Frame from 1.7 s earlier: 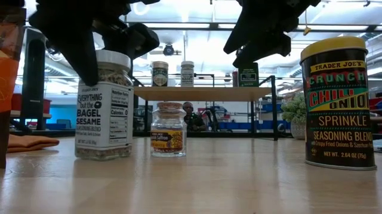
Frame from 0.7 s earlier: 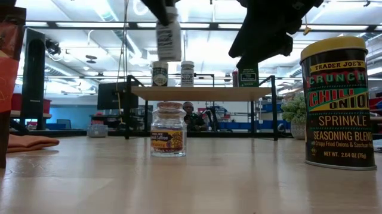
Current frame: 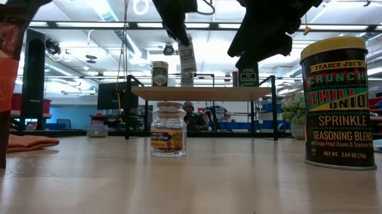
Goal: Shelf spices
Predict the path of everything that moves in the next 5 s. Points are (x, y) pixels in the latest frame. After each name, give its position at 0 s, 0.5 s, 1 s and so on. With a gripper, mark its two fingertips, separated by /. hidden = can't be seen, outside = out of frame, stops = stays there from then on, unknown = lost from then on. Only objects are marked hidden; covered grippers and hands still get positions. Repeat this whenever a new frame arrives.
white-lidded bagel seasoning jar: (187, 53) (187, 61) (186, 69) stops
robot's left gripper: (187, 47)/(187, 44) (186, 61)/(186, 58) (188, 65)/(189, 63) (188, 65)/(189, 62) (188, 64)/(189, 62) (188, 65)/(189, 62) (188, 65)/(189, 62) (187, 65)/(189, 63) (188, 64)/(190, 62) (195, 55)/(197, 51) (190, 24)/(191, 16)

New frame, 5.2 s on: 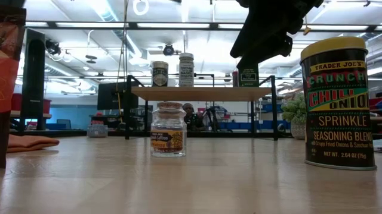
robot's left gripper: (181, 2)/outside outside (119, 15)/outside (97, 52)/(84, 36) (90, 70)/(76, 57) (89, 76)/(74, 65) (92, 70)/(74, 62) (97, 73)/(78, 64) (96, 71)/(75, 62) stops
robot's right gripper: (233, 55)/(239, 68) (231, 53)/(239, 67) (231, 52)/(238, 66) (228, 49)/(235, 64) (245, 61)/(250, 75) (259, 37)/(266, 54) (296, 17)/(300, 35) (337, 3)/(330, 28) (325, 23)/(321, 40) (338, 53)/(328, 63) (328, 45)/(320, 58)

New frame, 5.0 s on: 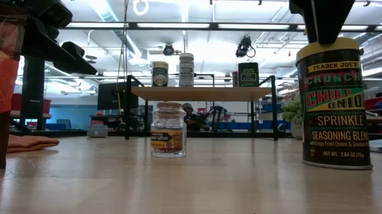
robot's right gripper: (328, 45)/(320, 58) (334, 42)/(324, 56) (344, 34)/(326, 58) (336, 30)/(333, 52) (327, 67)/(327, 75) (332, 107)/(323, 108) (321, 94)/(309, 100) (287, 39)/(288, 60) outside outside outside/(381, 16)

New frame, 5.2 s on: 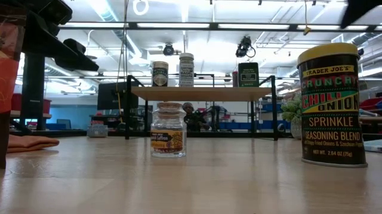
yellow-lidded chili onion seasoning can: (331, 105) (331, 105) (331, 105) (331, 105) (331, 105) (333, 101) (337, 95) (315, 78) (265, 52) (231, 44) (222, 59)
robot's right gripper: outside/(342, 28) (257, 33)/(270, 60) (251, 33)/(264, 57) (296, 40)/(299, 56) (333, 66)/(323, 76) (325, 109)/(316, 110) (321, 95)/(317, 102) (312, 73)/(310, 85) (248, 27)/(253, 42) (220, 36)/(224, 42) (212, 55)/(216, 59)

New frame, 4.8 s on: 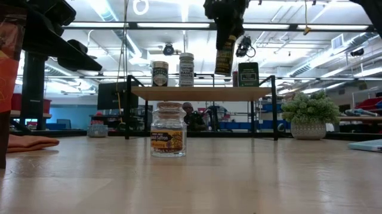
yellow-lidded chili onion seasoning can: (226, 55) (217, 65) (211, 69) (210, 69) (209, 72) stops
robot's left gripper: (101, 67)/(83, 57) (101, 68)/(83, 57) (101, 69)/(83, 58) (101, 69)/(82, 59) (100, 70)/(82, 61) (100, 71)/(81, 62) (100, 71)/(81, 62) (100, 71)/(81, 62) (97, 71)/(75, 61) (97, 71)/(75, 61) (96, 74)/(74, 64)
robot's right gripper: (217, 50)/(221, 54) (207, 59)/(211, 63) (202, 62)/(207, 65) (199, 60)/(204, 62) (200, 61)/(205, 64) (200, 60)/(206, 62) (211, 45)/(218, 51) (207, 31)/(214, 39) (212, 60)/(220, 61) (215, 65)/(223, 65) (223, 65)/(231, 64)

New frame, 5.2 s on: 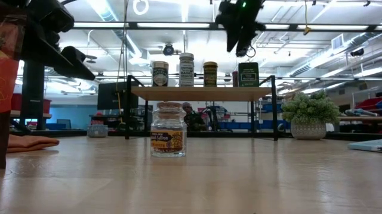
robot's left gripper: (94, 77)/(72, 68) (96, 74)/(72, 64) (97, 72)/(72, 65) (98, 71)/(75, 62) (99, 68)/(77, 59) (99, 66)/(75, 54) stops
robot's right gripper: (227, 53)/(236, 53) (253, 28)/(263, 32) outside outside outside outside outside outside outside outside outside

